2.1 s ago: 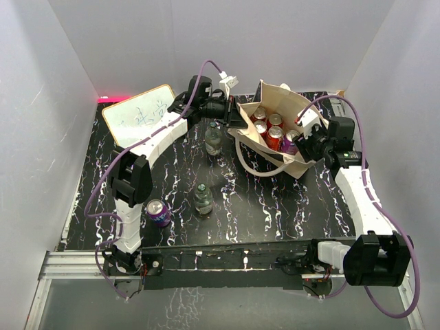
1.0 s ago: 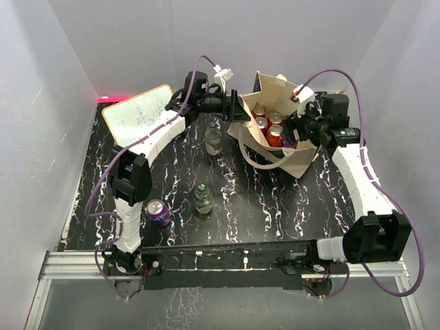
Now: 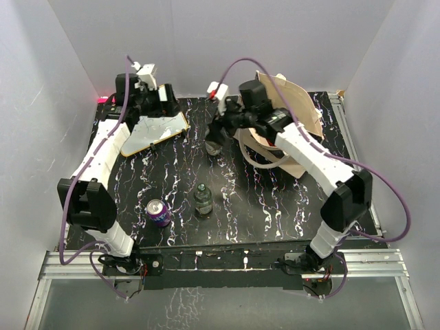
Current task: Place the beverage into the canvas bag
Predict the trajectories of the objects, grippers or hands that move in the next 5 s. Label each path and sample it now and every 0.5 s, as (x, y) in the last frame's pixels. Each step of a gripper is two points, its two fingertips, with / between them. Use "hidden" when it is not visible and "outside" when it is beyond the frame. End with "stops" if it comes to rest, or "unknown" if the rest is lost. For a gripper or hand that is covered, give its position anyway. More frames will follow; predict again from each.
purple can: (158, 213) (158, 213) (158, 213) (158, 213) (158, 213) (158, 213) (159, 210) (161, 176) (173, 133) (213, 105) (253, 115)
robot's left gripper: (162, 108)/(183, 108) (133, 126)/(155, 120) (129, 126)/(151, 119) (126, 127)/(148, 118) (129, 125)/(150, 117) (129, 126)/(150, 118) (130, 127)/(151, 119) (133, 124)/(153, 116) (138, 115)/(155, 105) (171, 101)/(188, 97) (220, 110)/(235, 112)
robot's right gripper: (205, 138)/(213, 121) (164, 198)/(162, 176) (159, 219)/(156, 198) (158, 221)/(155, 204) (158, 220)/(156, 203) (156, 220)/(153, 203) (155, 218)/(154, 202) (154, 186)/(156, 170) (167, 138)/(174, 119) (219, 90)/(235, 74) (277, 88)/(297, 76)

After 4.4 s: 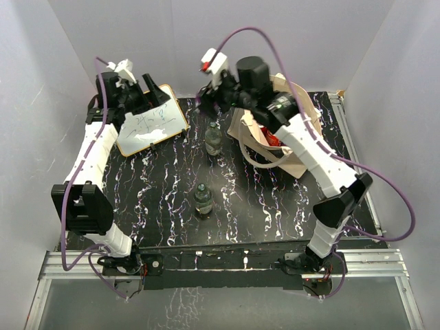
purple can: (205, 103) (244, 113) (284, 123) (289, 135) (291, 147) (292, 154) (297, 150) (295, 147) (292, 146) (291, 147) (292, 151)
robot's left gripper: (153, 103)/(170, 97) (209, 105)/(224, 106) (237, 121)/(249, 124) (245, 118)/(252, 120) (245, 122)/(254, 127) (249, 121)/(256, 123) (253, 120)/(256, 121) (253, 122)/(255, 123) stops
robot's right gripper: (198, 105)/(211, 87) (267, 80)/(287, 67) (275, 113)/(293, 103) (281, 132)/(298, 121) (287, 146)/(303, 135) (288, 159)/(304, 149) (293, 155)/(311, 149) (289, 150)/(306, 145) (286, 146)/(302, 141) (285, 139)/(301, 136) (285, 147)/(301, 142)

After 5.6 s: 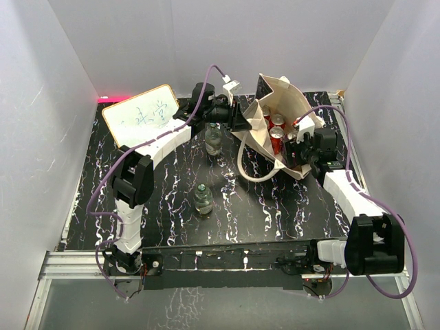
robot's left gripper: (250, 126)/(252, 127) (240, 119)/(249, 131) (242, 113)/(245, 133) (270, 146)/(261, 167) (274, 160)/(268, 171) (275, 164)/(274, 165) (277, 162)/(276, 163) (279, 155)/(279, 156) (283, 146)/(283, 147) (287, 136)/(287, 137) (292, 129)/(292, 130)
robot's right gripper: (285, 154)/(301, 148) (281, 151)/(296, 146) (281, 150)/(296, 144) (281, 151)/(297, 146) (281, 150)/(297, 146) (282, 146)/(297, 141) (279, 145)/(295, 139) (280, 145)/(295, 139) (280, 143)/(296, 137) (282, 142)/(297, 136) (284, 141)/(299, 135)

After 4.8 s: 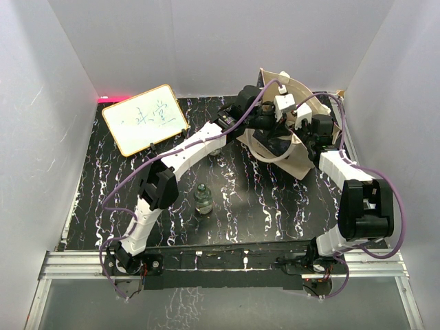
canvas bag: (286, 124) (287, 123) (287, 123) (287, 124) (286, 126) (285, 129) (284, 133) (283, 134) (282, 136) (280, 139) (280, 140)
robot's left gripper: (291, 131)/(291, 132) (293, 127)/(294, 127) (294, 126)/(294, 127) (294, 127)/(295, 128) (273, 84)/(274, 98) (276, 103)/(276, 126) (268, 118)/(263, 142) (268, 137)/(259, 157) (260, 161)/(259, 162) (262, 160)/(261, 161) (271, 149)/(271, 150)
robot's right gripper: (283, 142)/(298, 135) (285, 140)/(299, 134) (285, 141)/(300, 134) (286, 142)/(300, 135) (281, 144)/(294, 137) (276, 148)/(289, 140) (267, 153)/(280, 146) (270, 153)/(284, 147) (271, 156)/(285, 150) (272, 161)/(286, 154) (274, 164)/(287, 156)

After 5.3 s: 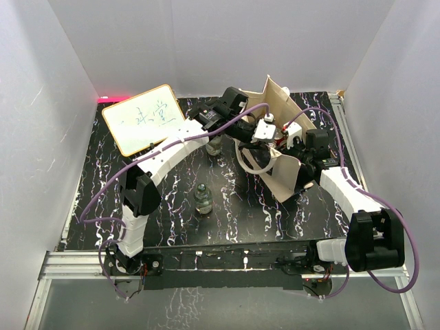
robot's left gripper: (270, 150)/(270, 151) (269, 150)/(268, 151) (268, 153)/(268, 154) (271, 145)/(271, 148) (272, 143)/(271, 147) (255, 118)/(256, 123) (216, 107)/(225, 117) (169, 114)/(188, 120) (151, 113)/(172, 116) stops
robot's right gripper: (272, 164)/(286, 156) (266, 161)/(280, 154) (266, 163)/(279, 155) (266, 164)/(278, 155) (262, 162)/(277, 151) (262, 140)/(279, 128) (261, 120)/(280, 110) (214, 101)/(231, 87) (195, 122)/(209, 111) (202, 124)/(215, 114) (209, 127)/(220, 119)

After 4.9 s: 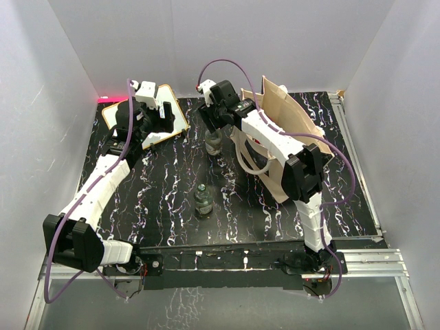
clear glass bottle: (213, 140) (213, 140) (214, 138) (215, 138) (213, 135) (244, 112) (275, 90) (288, 110) (298, 133) (300, 145) (297, 151)
robot's left gripper: (153, 112)/(173, 115) (154, 114)/(174, 117) (156, 114)/(176, 118) (160, 111)/(180, 115) (162, 107)/(181, 111) (166, 106)/(187, 112) (189, 108)/(208, 119) (216, 101)/(231, 117) (255, 108)/(257, 133) (266, 138)/(261, 156) (264, 150)/(262, 157)
robot's right gripper: (208, 127)/(220, 119) (208, 131)/(218, 124) (210, 128)/(216, 124) (210, 127)/(216, 124) (209, 123)/(214, 120) (218, 98)/(224, 92) (268, 66)/(276, 61) (294, 86)/(302, 82) (294, 115)/(302, 112) (299, 125)/(307, 122) (295, 137)/(302, 133)

